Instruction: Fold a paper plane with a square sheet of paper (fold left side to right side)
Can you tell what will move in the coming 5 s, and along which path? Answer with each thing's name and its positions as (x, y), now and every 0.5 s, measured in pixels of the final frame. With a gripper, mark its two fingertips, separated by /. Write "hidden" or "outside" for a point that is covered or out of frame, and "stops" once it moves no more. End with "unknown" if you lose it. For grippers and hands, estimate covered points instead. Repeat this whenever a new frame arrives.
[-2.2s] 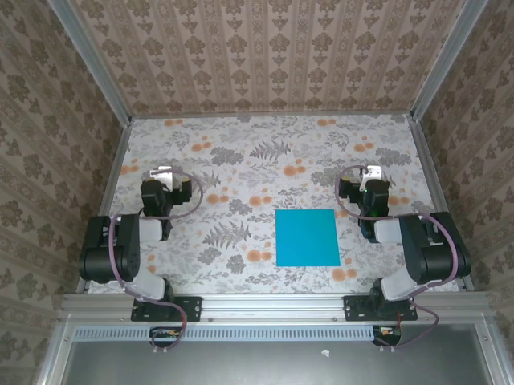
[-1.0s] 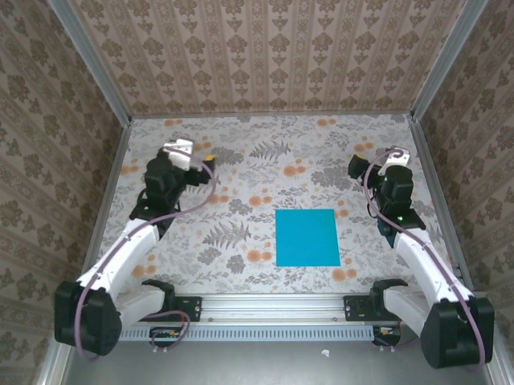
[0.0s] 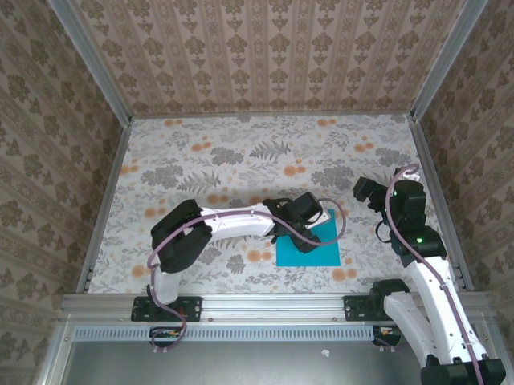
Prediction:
turquoise square paper sheet: (307, 237) (297, 226) (286, 214) (285, 212) (286, 212) (286, 212) (287, 211) (287, 203) (288, 194) (276, 184) (265, 176)
robot's left gripper: (299, 222)/(312, 242) (291, 225)/(301, 241) (271, 203)/(282, 217) (270, 193)/(283, 207) (248, 214)/(263, 214) (262, 230)/(275, 228) (263, 230)/(274, 228) (263, 227)/(274, 226) (229, 197)/(243, 192) (230, 172)/(239, 175) (247, 173)/(250, 178)
robot's right gripper: (363, 181)/(392, 193) (363, 181)/(391, 193) (362, 182)/(391, 193) (355, 185)/(383, 195) (313, 193)/(341, 195) (291, 200)/(317, 199) (285, 207)/(311, 205) (281, 212)/(299, 211) (286, 202)/(291, 202) (271, 181)/(273, 180) (265, 184)/(266, 182)

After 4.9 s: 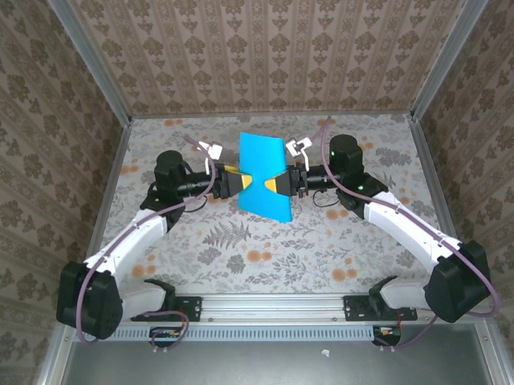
turquoise square paper sheet: (264, 176) (266, 175) (274, 195) (269, 209) (269, 210) (275, 211) (279, 211) (280, 210) (280, 210) (282, 211) (285, 212)
robot's left gripper: (246, 173)/(250, 179) (249, 177)/(249, 177) (250, 200)/(250, 200) (246, 209)/(246, 209) (247, 210)/(247, 210) (256, 204)/(266, 203) (267, 208)/(278, 206) (269, 208)/(277, 207) (270, 209)/(275, 208) (266, 207)/(274, 205) (265, 208)/(277, 207)
robot's right gripper: (265, 184)/(266, 182) (269, 180)/(274, 177) (298, 180)/(322, 181) (297, 201)/(303, 202) (287, 206)/(292, 207) (287, 206)/(292, 207) (287, 206)/(293, 207) (286, 192)/(297, 197) (277, 194)/(284, 199) (284, 200)/(285, 200) (295, 206)/(295, 206)

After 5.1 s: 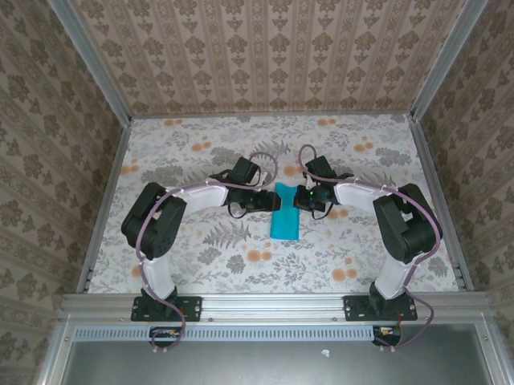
robot's right gripper: (296, 206)/(296, 206) (296, 201)/(304, 203) (308, 192)/(324, 197) (309, 192)/(325, 197) (309, 192)/(325, 196) (309, 193)/(325, 197) (309, 193)/(326, 197) (308, 193)/(326, 198) (308, 193)/(326, 198) (308, 193)/(326, 198) (306, 196)/(318, 199)

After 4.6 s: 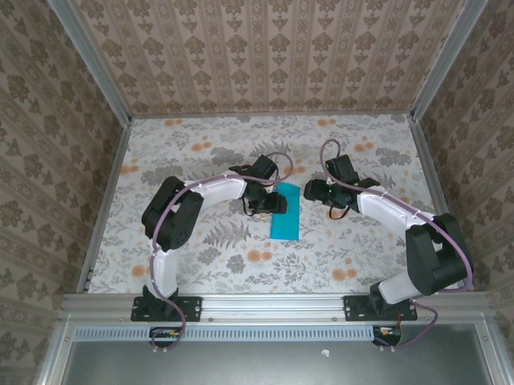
robot's left gripper: (269, 214)/(282, 214) (269, 214)/(282, 214) (269, 214)/(282, 214) (269, 214)/(282, 214) (259, 213)/(274, 213) (280, 209)/(282, 208) (280, 218)/(282, 218) (273, 221)/(275, 221) (279, 211)/(281, 211) (280, 220)/(282, 220) (280, 222)/(281, 222)
robot's right gripper: (308, 193)/(326, 198) (305, 198)/(313, 201) (298, 208)/(298, 208) (296, 210)/(296, 210) (296, 210)/(296, 210) (296, 210)/(296, 210) (296, 210)/(296, 210) (297, 210)/(297, 210) (296, 210)/(297, 211) (296, 211)/(296, 211) (293, 206)/(293, 206)

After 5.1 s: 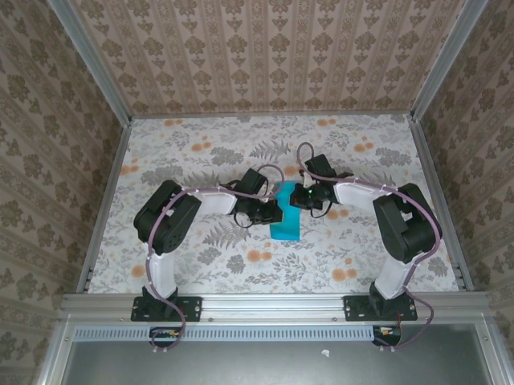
robot's left gripper: (280, 222)/(281, 222) (280, 222)/(281, 222) (280, 226)/(281, 226) (276, 242)/(277, 242) (272, 223)/(273, 223) (275, 206)/(276, 205) (279, 209)/(281, 209) stops
robot's right gripper: (291, 204)/(291, 204) (284, 200)/(285, 200) (286, 202)/(286, 202) (286, 203)/(286, 203) (286, 203)/(286, 203) (286, 203)/(286, 203) (285, 203)/(285, 203) (285, 203)/(285, 203) (288, 189)/(291, 190) (293, 222)/(294, 222) (293, 232)/(293, 232)

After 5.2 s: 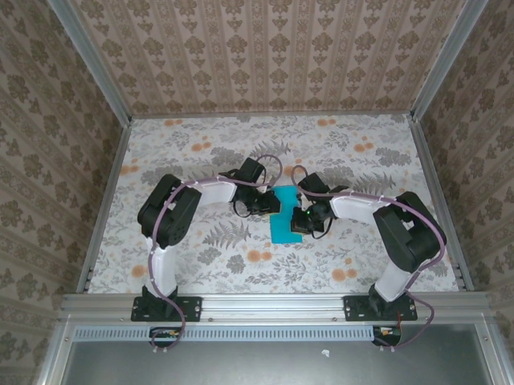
robot's left gripper: (276, 213)/(279, 212) (276, 210)/(280, 209) (277, 198)/(282, 197) (276, 203)/(280, 202) (276, 203)/(280, 203) (276, 203)/(280, 202) (275, 204)/(280, 203) (271, 191)/(278, 189) (277, 201)/(283, 199) (273, 201)/(279, 199) (271, 201)/(276, 199)

